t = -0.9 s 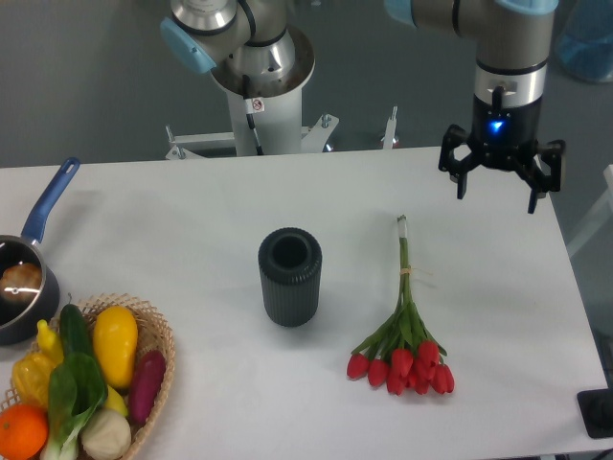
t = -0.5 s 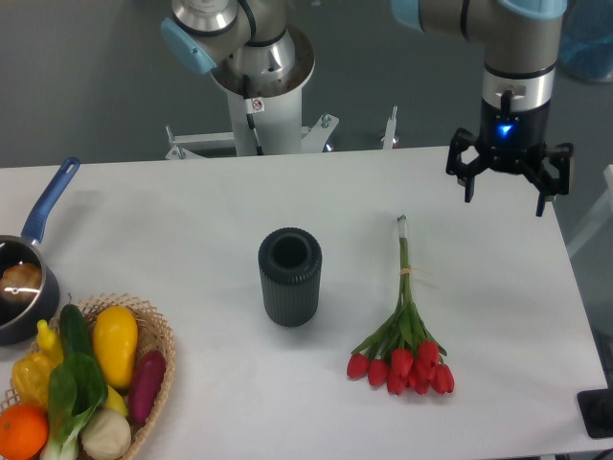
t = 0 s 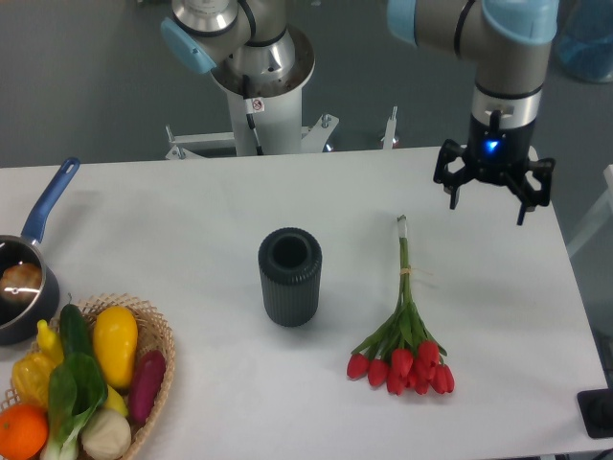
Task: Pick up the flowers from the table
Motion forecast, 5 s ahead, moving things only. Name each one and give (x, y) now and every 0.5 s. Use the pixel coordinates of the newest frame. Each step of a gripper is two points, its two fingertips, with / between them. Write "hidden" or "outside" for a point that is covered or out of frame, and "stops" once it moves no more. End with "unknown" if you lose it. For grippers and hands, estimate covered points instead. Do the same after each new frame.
gripper: (517, 219)/(456, 205) (484, 240)/(428, 222) (451, 271)/(399, 255) (428, 299)/(379, 280) (427, 308)/(379, 289) (431, 317)/(383, 298) (426, 319)/(379, 299) (419, 320)/(379, 304) (413, 318)/(382, 305) (409, 315)/(389, 307) (411, 314)/(394, 307)

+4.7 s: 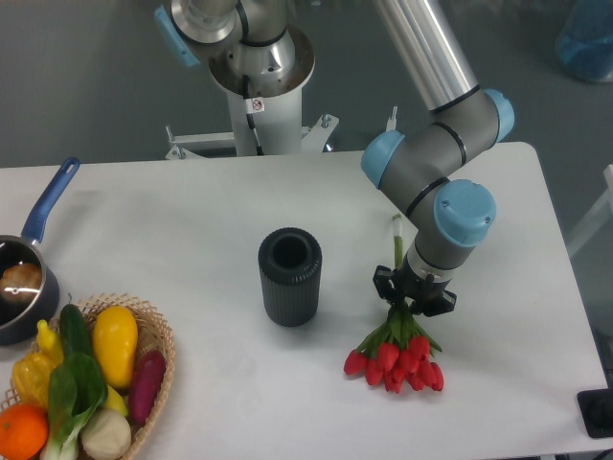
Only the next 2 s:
bunch of red tulips: (397, 336) (412, 338) (423, 344) (430, 355) (430, 343)
gripper: (408, 315)/(389, 308) (415, 313)/(398, 307) (446, 311)/(426, 305) (440, 326)/(416, 317) (443, 315)/(417, 303)

